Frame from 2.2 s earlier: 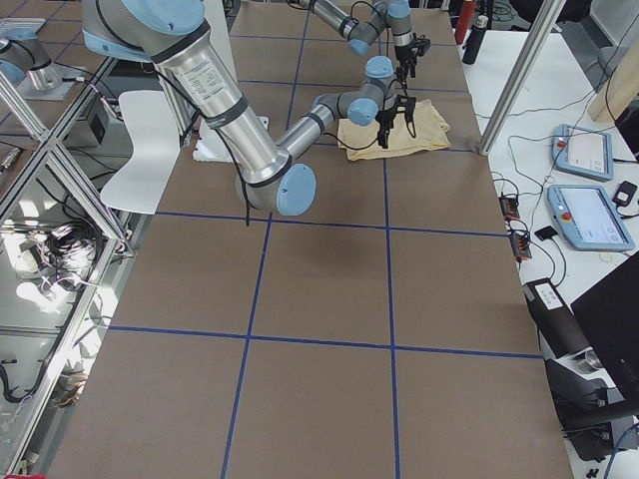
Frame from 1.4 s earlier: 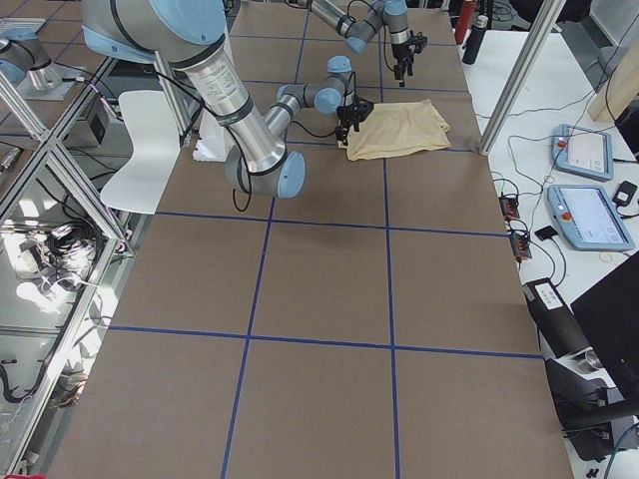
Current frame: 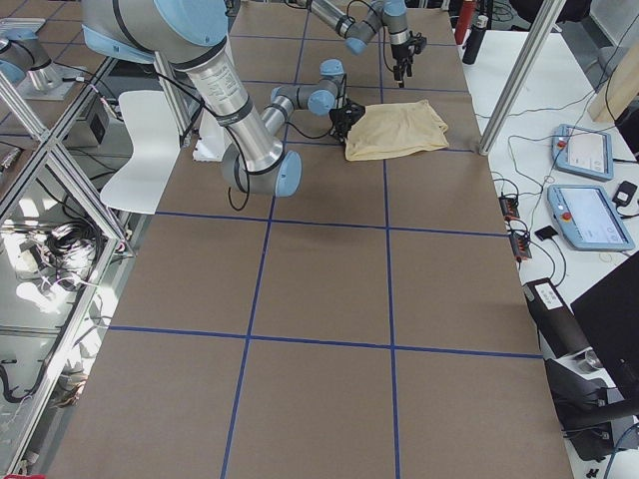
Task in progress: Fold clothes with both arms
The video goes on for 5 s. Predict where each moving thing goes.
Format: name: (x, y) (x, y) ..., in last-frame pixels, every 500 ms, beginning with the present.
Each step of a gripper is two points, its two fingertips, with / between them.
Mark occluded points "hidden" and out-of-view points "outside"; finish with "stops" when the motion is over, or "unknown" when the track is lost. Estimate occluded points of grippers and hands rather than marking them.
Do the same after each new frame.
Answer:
pale yellow shirt: (394, 131) (385, 134) (375, 137) (368, 138) (360, 139) stops
robot's left gripper: (410, 77)/(402, 88) (409, 77)/(401, 88) (409, 78)/(401, 88) (408, 77)/(400, 88) (408, 77)/(400, 87) (385, 83)/(378, 92) (336, 95)/(333, 102) (309, 109)/(309, 116) (302, 115)/(302, 120) stops
robot's right gripper: (345, 142)/(343, 144) (347, 141)/(347, 142) (327, 141)/(326, 142) (309, 135)/(308, 136) (308, 130)/(303, 137) (318, 128)/(309, 144) (323, 138)/(316, 155) (328, 140)/(322, 157) stops

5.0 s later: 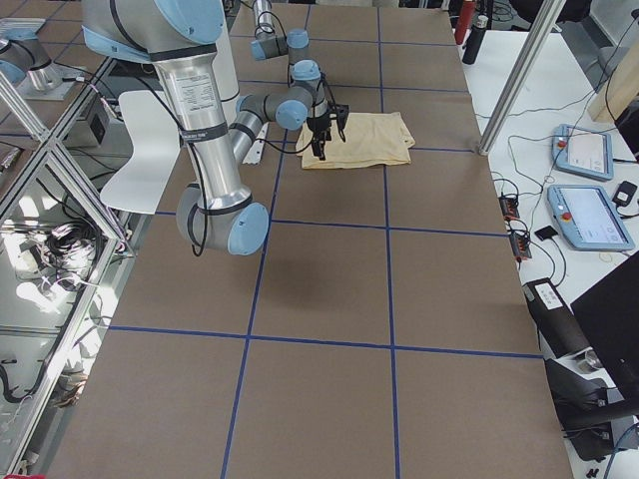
robot's right gripper: (329, 142)/(323, 160) (329, 141)/(323, 160) (327, 144)/(321, 161) (312, 149)/(301, 164) (311, 148)/(300, 159) (314, 148)/(303, 157) (313, 150)/(304, 158) (313, 150)/(305, 157) (312, 150)/(307, 154) (310, 149)/(310, 150) (305, 143)/(304, 143)

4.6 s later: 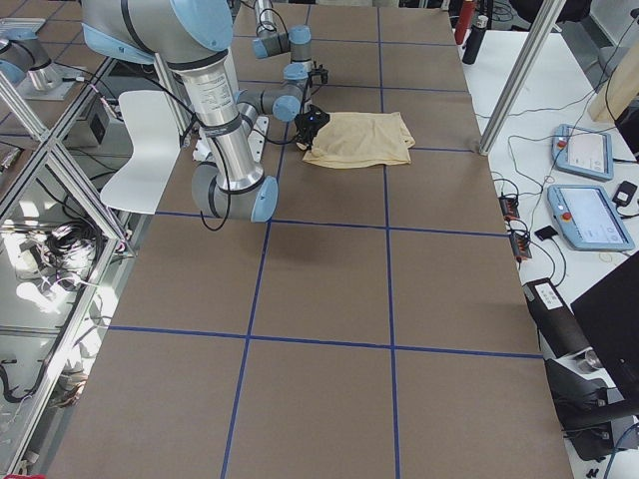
pale yellow shirt: (355, 140) (345, 140) (334, 140) (334, 141) (341, 142) (344, 141) (347, 141) stops
robot's left gripper: (306, 119)/(306, 119) (300, 112)/(300, 112) (287, 93)/(287, 93) (304, 99)/(304, 99) (337, 93)/(337, 93) (353, 101)/(353, 101) (361, 106)/(361, 106) (366, 100)/(365, 105) (375, 83)/(369, 93) stops
robot's right gripper: (310, 149)/(310, 149) (303, 142)/(302, 142) (284, 126)/(283, 127) (309, 130)/(308, 130) (340, 126)/(340, 127) (357, 133)/(357, 133) (366, 138)/(365, 139) (375, 126)/(367, 137) (365, 121)/(354, 136) (351, 130)/(342, 144) (357, 135)/(353, 149)

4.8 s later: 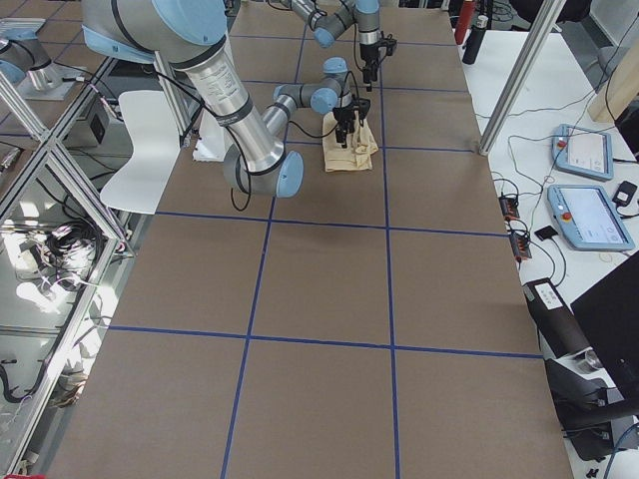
robot's left gripper: (375, 82)/(369, 92) (375, 82)/(369, 92) (375, 82)/(369, 91) (374, 82)/(369, 91) (367, 91)/(365, 101) (372, 80)/(368, 92) (385, 31)/(376, 43) outside/(376, 1) outside outside outside
robot's right gripper: (353, 134)/(347, 148) (371, 132)/(368, 148) (394, 129)/(392, 145) (401, 127)/(399, 143) (411, 132)/(410, 150) (416, 157)/(419, 176) (403, 207)/(412, 230) (364, 281)/(373, 312) (322, 313)/(325, 348) (322, 304)/(322, 339) (324, 297)/(323, 331)

